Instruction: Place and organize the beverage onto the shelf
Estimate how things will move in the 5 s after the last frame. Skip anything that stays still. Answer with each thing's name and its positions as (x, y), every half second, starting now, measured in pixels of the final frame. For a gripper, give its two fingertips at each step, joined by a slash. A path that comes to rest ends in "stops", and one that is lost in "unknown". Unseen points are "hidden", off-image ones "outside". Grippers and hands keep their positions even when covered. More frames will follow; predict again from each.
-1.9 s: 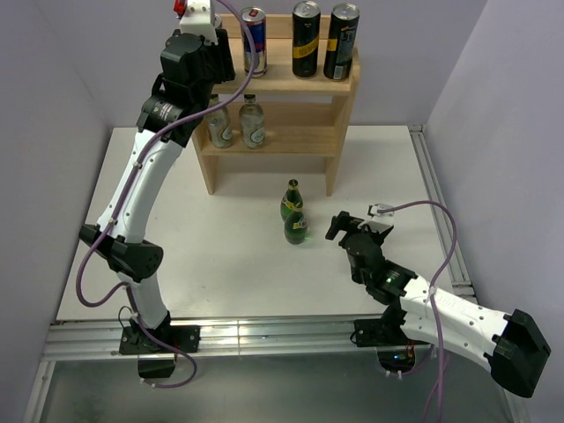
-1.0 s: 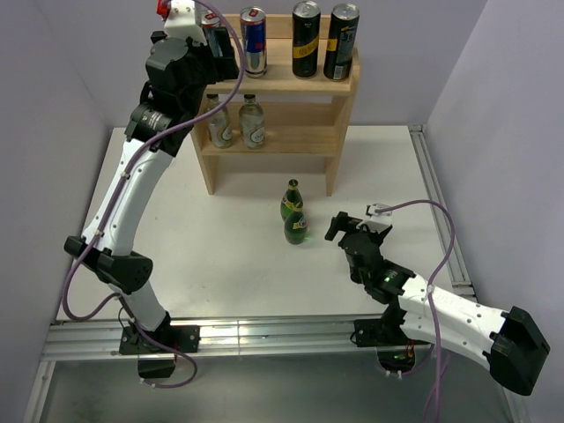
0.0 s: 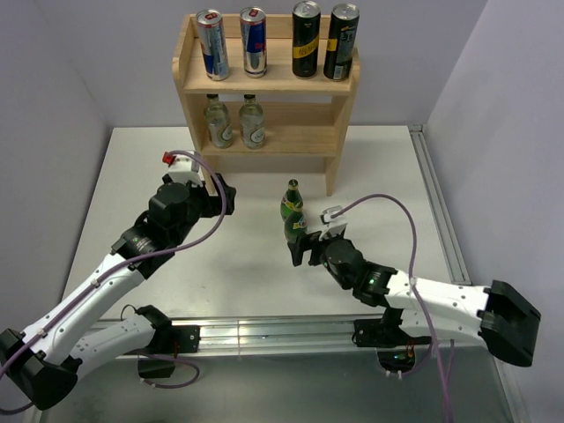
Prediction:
green glass bottle: (295, 225) (295, 225) (295, 225) (295, 225) (296, 226) (293, 204) (292, 164) (287, 135) (284, 130) (287, 128) (287, 125)
robot's left gripper: (203, 189)/(234, 189) (207, 193)/(236, 193) (208, 192)/(237, 192) (208, 194)/(238, 195) (208, 195)/(238, 195) (206, 196)/(237, 196) (201, 195)/(232, 194) (200, 198)/(231, 195) stops
robot's right gripper: (288, 242)/(316, 234) (277, 240)/(304, 233) (275, 228)/(302, 224) (278, 221)/(300, 219) (279, 223)/(302, 221) (279, 216)/(304, 213) (274, 157)/(302, 154) (273, 140)/(300, 137) (271, 135)/(298, 132) (276, 131)/(302, 129) (274, 126)/(300, 124)

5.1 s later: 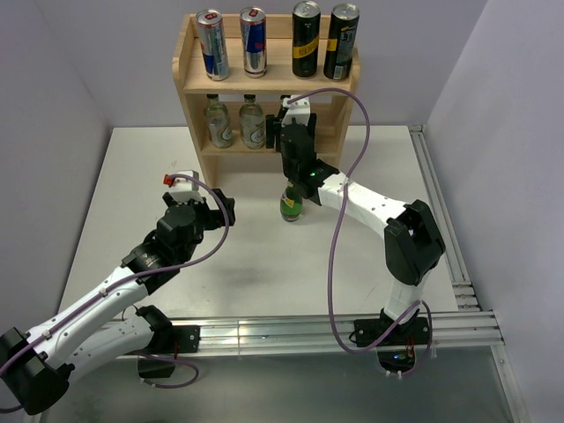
robot's right gripper: (274, 125)/(300, 124) (273, 121)/(303, 122) (272, 112)/(304, 114) (275, 119)/(308, 121) (278, 132)/(311, 134) (275, 196)/(306, 196) (275, 217)/(303, 217) (272, 203)/(299, 205) (271, 199)/(298, 201) stops

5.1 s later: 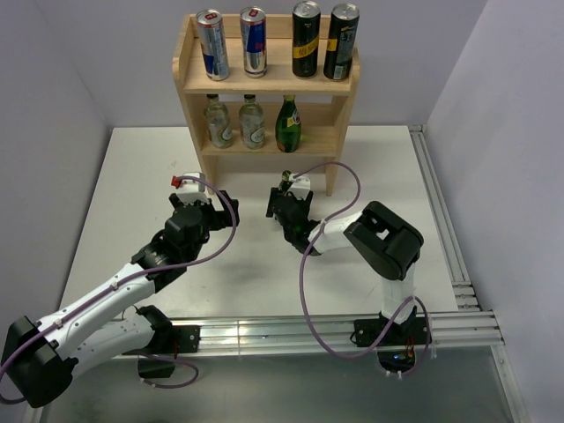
green glass bottle: (285, 196) (285, 200) (304, 175) (316, 149) (317, 131) (318, 127) (319, 124) stops
robot's right gripper: (273, 200)/(295, 202) (275, 207)/(298, 207) (292, 184)/(318, 186) (307, 151)/(334, 155) (302, 136)/(329, 139) (307, 134)/(333, 138) (308, 130)/(334, 134) (307, 125)/(335, 132) (306, 118)/(335, 126) (308, 121)/(337, 130) (310, 154)/(339, 162)

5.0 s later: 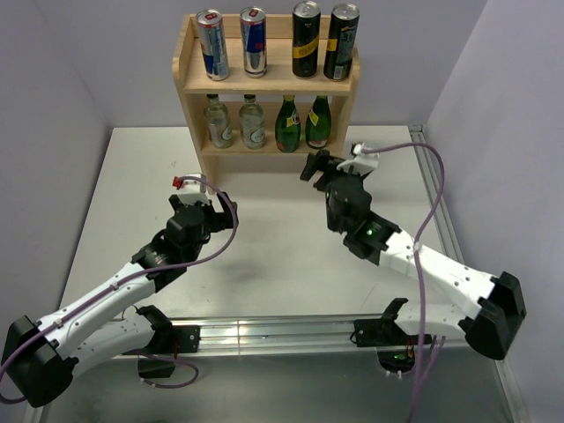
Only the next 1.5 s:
robot's left gripper: (204, 205)/(235, 203) (193, 192)/(223, 190) (168, 175)/(198, 173) (166, 175)/(197, 173)
robot's right gripper: (310, 154)/(339, 162) (329, 221)/(358, 224) (371, 201)/(401, 204) (372, 200)/(403, 202)

